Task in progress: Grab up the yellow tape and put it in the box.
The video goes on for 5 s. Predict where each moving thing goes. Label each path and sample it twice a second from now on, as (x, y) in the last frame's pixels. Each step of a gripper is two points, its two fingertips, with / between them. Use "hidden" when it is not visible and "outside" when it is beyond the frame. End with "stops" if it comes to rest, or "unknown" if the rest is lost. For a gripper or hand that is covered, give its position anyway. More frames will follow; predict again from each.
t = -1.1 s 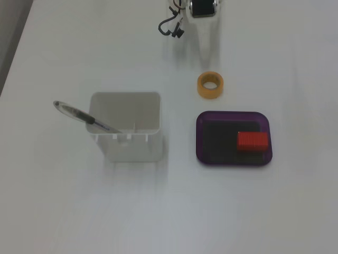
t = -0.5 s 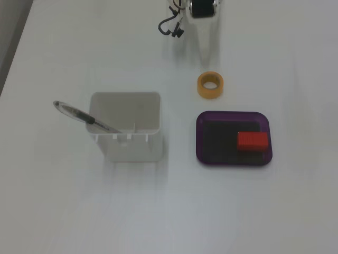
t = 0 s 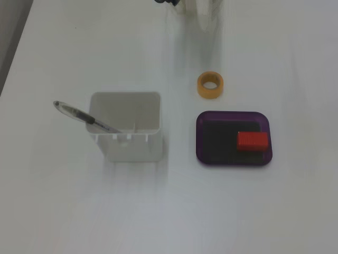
yellow tape roll: (210, 85) (210, 85) (210, 85) (210, 85) (210, 85) (213, 81) (222, 74) (233, 103) (226, 125) (215, 127) (216, 129)
gripper: (209, 37)/(209, 37) (225, 56)/(225, 61) (221, 62)/(222, 70) (223, 66)/(223, 75) (212, 68)/(212, 76) (212, 70)/(212, 72) (225, 71)/(225, 71) (237, 103)/(237, 103) (221, 119)/(221, 119) stops

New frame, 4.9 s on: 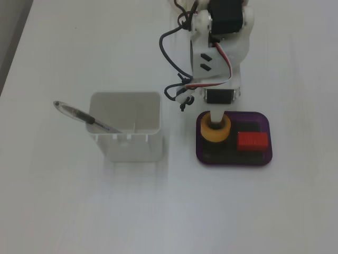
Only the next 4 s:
yellow tape roll: (215, 127) (218, 137) stops
gripper: (219, 120)/(219, 120) (219, 117)/(219, 125) (235, 42)/(236, 46) (210, 21)/(209, 23) (204, 57)/(204, 58) (203, 58)/(203, 60) (202, 57)/(202, 57) stops

